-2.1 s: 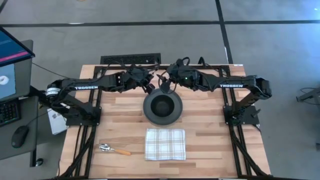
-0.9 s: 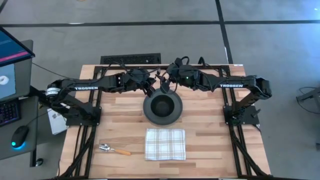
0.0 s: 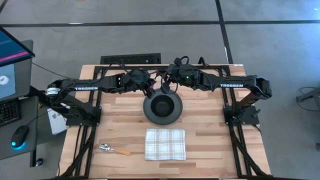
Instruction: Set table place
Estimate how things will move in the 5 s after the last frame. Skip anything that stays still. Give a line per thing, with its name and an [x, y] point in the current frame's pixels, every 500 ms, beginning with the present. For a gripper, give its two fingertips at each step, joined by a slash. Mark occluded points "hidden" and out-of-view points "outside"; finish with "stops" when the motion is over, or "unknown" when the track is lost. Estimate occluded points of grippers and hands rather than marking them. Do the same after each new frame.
pink-handled fork: [155, 79] [155, 79] [155, 80] [161, 81] [178, 93] [189, 105] [190, 107] [190, 107] [189, 107] [189, 105] [189, 104]
robot's left gripper: [155, 80]/[155, 80] [155, 80]/[155, 80] [154, 79]/[156, 81] [153, 78]/[157, 83] [142, 79]/[146, 86] [137, 79]/[141, 86] stops
robot's right gripper: [157, 73]/[157, 71] [157, 72]/[157, 72] [157, 72]/[157, 72] [160, 70]/[160, 70] [177, 80]/[177, 80] [189, 91]/[189, 91] [190, 95]/[190, 95] [188, 97]/[188, 97] [186, 95]/[186, 95] [187, 96]/[187, 96] [187, 97]/[188, 97]

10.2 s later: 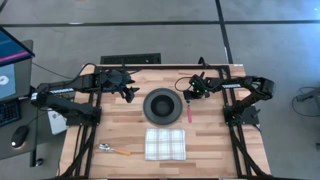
robot's left gripper: [135, 81]/[139, 88] [135, 81]/[139, 88] [133, 83]/[137, 89] [135, 92]/[138, 98] [129, 126]/[126, 133] [126, 137]/[126, 145] [125, 141]/[124, 149] [113, 144]/[113, 151] [113, 146]/[113, 154] [113, 146]/[113, 151] [114, 146]/[114, 146]
robot's right gripper: [188, 98]/[190, 98] [188, 101]/[190, 101] [191, 97]/[193, 97] [183, 82]/[184, 80] [181, 86]/[182, 85] [177, 91]/[178, 89] [174, 89]/[176, 88] [173, 86]/[174, 86] stops

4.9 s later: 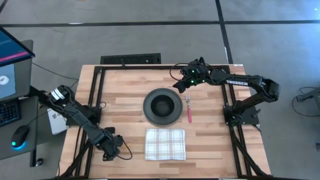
orange-handled spoon: [117, 147] [119, 144] [122, 140] [127, 131] [139, 114] [153, 102] [162, 97] [162, 95] stops
robot's left gripper: [114, 146]/[114, 147] [115, 146]/[115, 146] [120, 143]/[120, 143] [124, 136]/[124, 136] [136, 116]/[136, 116] [151, 104]/[151, 104] [160, 99]/[160, 99] [160, 97]/[160, 97] stops
robot's right gripper: [173, 86]/[174, 85] [173, 86]/[174, 85] [173, 86]/[174, 85] [173, 86]/[174, 85] [172, 89]/[173, 89] [170, 91]/[171, 90] [167, 89]/[167, 89] [168, 94]/[168, 93] [166, 93]/[166, 90] [165, 89]/[165, 86] [165, 88]/[165, 87]

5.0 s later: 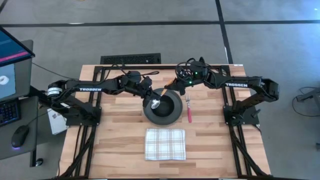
orange-handled spoon: [162, 94] [162, 94] [164, 94] [168, 93] [168, 97] [166, 100] [166, 102] stops
robot's left gripper: [161, 96]/[161, 96] [161, 96]/[161, 96] [161, 92]/[161, 95] [161, 89]/[161, 93] [160, 90]/[161, 94] [160, 90]/[160, 94] [160, 90]/[160, 94] [160, 90]/[160, 94] [156, 96]/[156, 99] [142, 84]/[143, 89] [122, 80]/[124, 85]
robot's right gripper: [165, 88]/[165, 87] [165, 88]/[165, 88] [165, 89]/[165, 88] [169, 89]/[169, 88] [167, 93]/[168, 93] [167, 95]/[167, 94] [166, 95]/[169, 94] [168, 99]/[171, 97] [175, 98]/[178, 97] [191, 84]/[192, 81] [198, 86]/[199, 81]

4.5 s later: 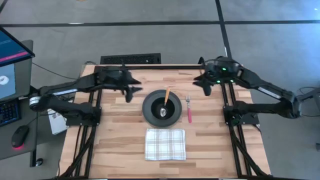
robot's left gripper: [142, 84]/[143, 89] [122, 80]/[124, 85] [122, 87]/[123, 91] [123, 89]/[124, 93] stops
robot's right gripper: [191, 84]/[192, 81] [198, 86]/[199, 81] [199, 93]/[199, 89] [200, 96]/[200, 91] [198, 97]/[198, 93] [197, 101]/[197, 96] stops

